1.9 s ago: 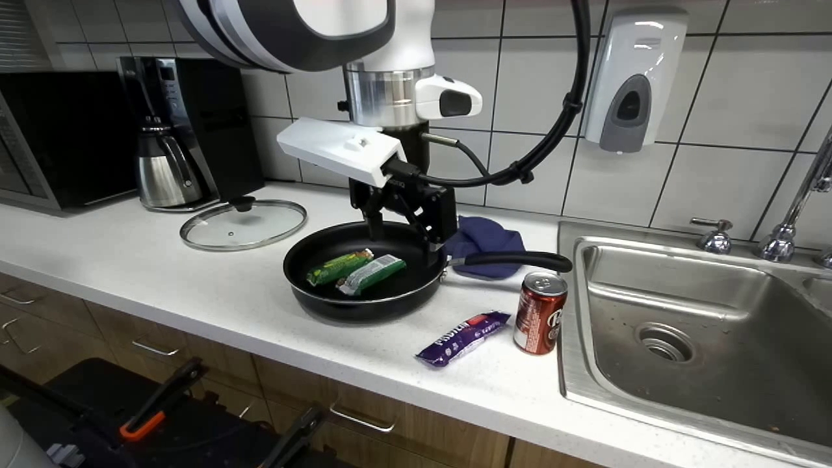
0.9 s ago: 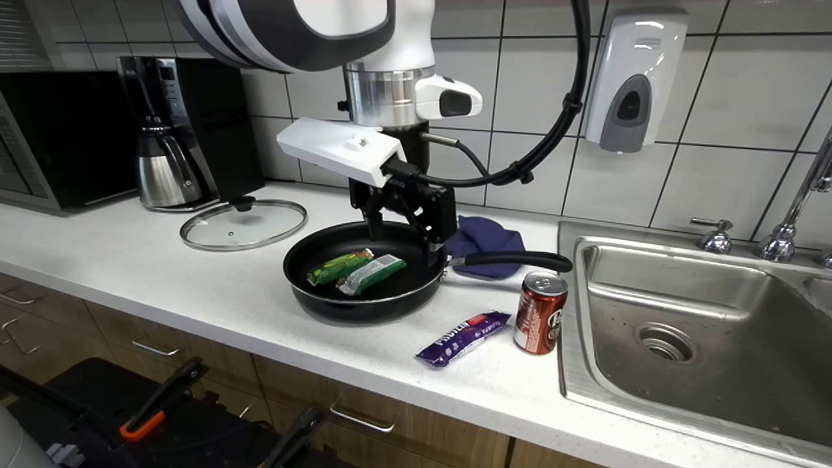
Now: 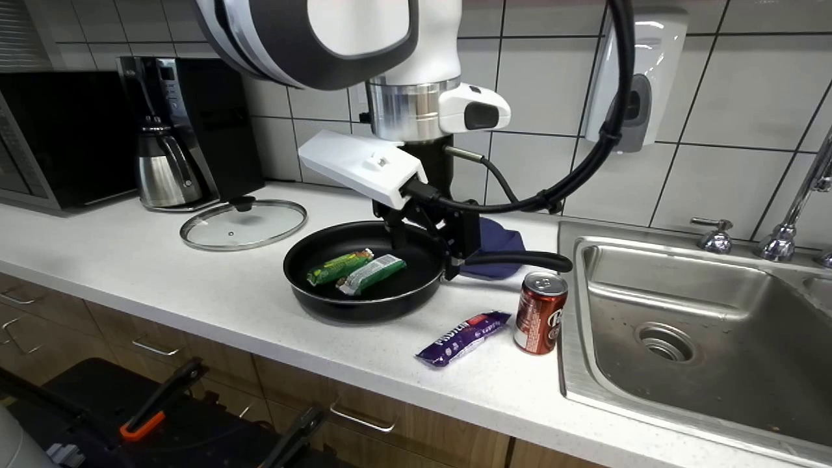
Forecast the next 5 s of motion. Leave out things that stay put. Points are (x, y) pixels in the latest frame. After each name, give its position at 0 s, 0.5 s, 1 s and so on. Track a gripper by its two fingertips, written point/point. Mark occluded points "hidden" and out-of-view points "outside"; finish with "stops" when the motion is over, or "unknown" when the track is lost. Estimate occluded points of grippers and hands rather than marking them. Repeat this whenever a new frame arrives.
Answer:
purple snack bar: (463, 338) (463, 338) (463, 338) (463, 338) (463, 338) (463, 338) (463, 340) (463, 333) (460, 304) (456, 275) (432, 243)
gripper: (452, 274)/(400, 250) (478, 302)/(426, 274) (499, 329)/(446, 298) (504, 353)/(454, 319) (498, 365)/(450, 330) (498, 361)/(450, 328) (487, 355)/(455, 333) (476, 347)/(468, 341) (471, 330)/(465, 326) (468, 288)/(462, 284) (444, 242)/(438, 239)

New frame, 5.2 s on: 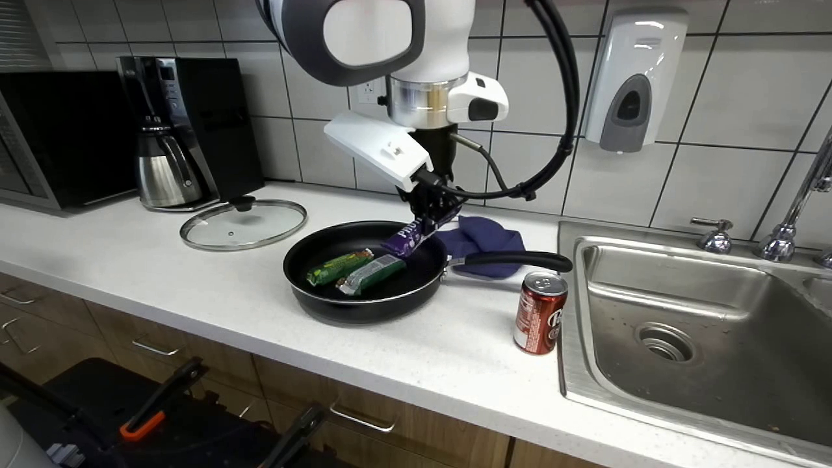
purple snack bar: (419, 230) (391, 237) (384, 251) (380, 266) (394, 279) stops
gripper: (428, 233)/(423, 230) (399, 239)/(394, 236) (394, 255)/(389, 251) (396, 260)/(389, 255) (411, 260)/(380, 243) (413, 230)/(367, 216) (384, 200)/(340, 192) (349, 184)/(306, 178) (321, 181)/(280, 176) (304, 182)/(263, 180) (305, 182)/(264, 180)

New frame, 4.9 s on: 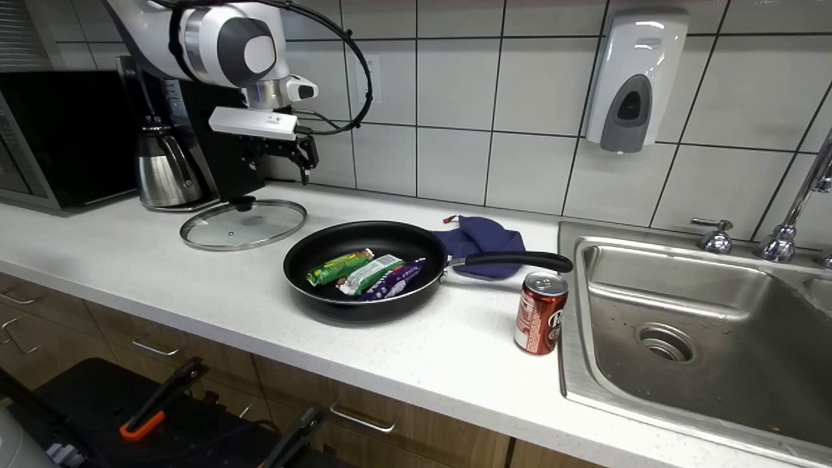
gripper: (305, 182)/(264, 180) (301, 179)/(260, 180) (287, 181)/(247, 184) (268, 185)/(229, 189) (265, 191)/(225, 195) (265, 196)/(226, 200) (262, 200)/(223, 205) (262, 202)/(226, 206) (258, 204)/(232, 207) (259, 204)/(232, 207) (259, 192)/(233, 195)

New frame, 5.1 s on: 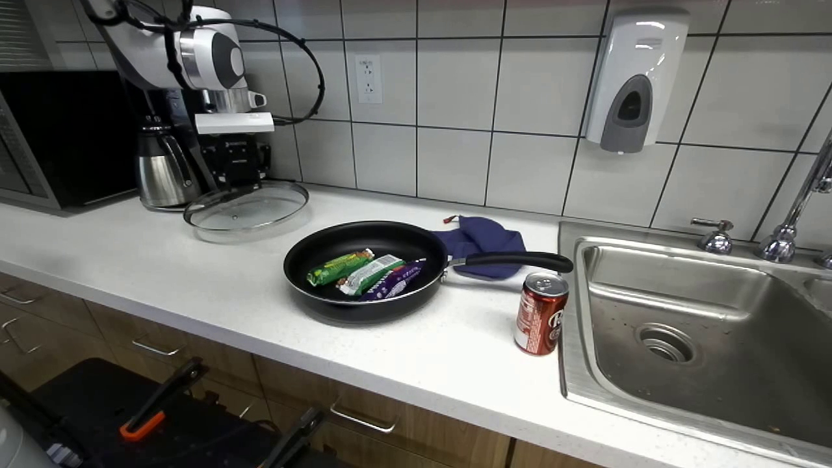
glass lid with black knob: (246, 204) (247, 198) (255, 200) (264, 205) (269, 202) (282, 209) (314, 224) (347, 237) (364, 240) (361, 241) (361, 247)
gripper: (259, 187)/(233, 190) (260, 178)/(233, 183) (269, 181)/(241, 185) (277, 184)/(248, 188) (282, 177)/(251, 181) (294, 184)/(263, 187) (326, 197)/(294, 199) (364, 210)/(330, 211) (379, 211)/(345, 211) (376, 212)/(341, 212) (376, 220)/(342, 219)

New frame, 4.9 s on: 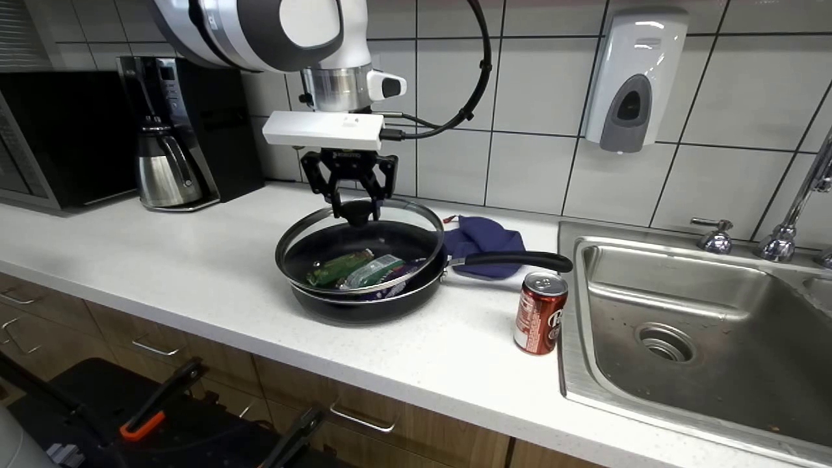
gripper: (375, 217)/(341, 216) (382, 222)/(347, 220) (384, 221)/(350, 219) (381, 221)/(347, 218) (380, 223)/(346, 220) (379, 225)/(345, 222) (390, 216)/(339, 212) (389, 211)/(338, 208) (382, 204)/(331, 204) (358, 204)/(304, 200) (343, 201)/(289, 194)

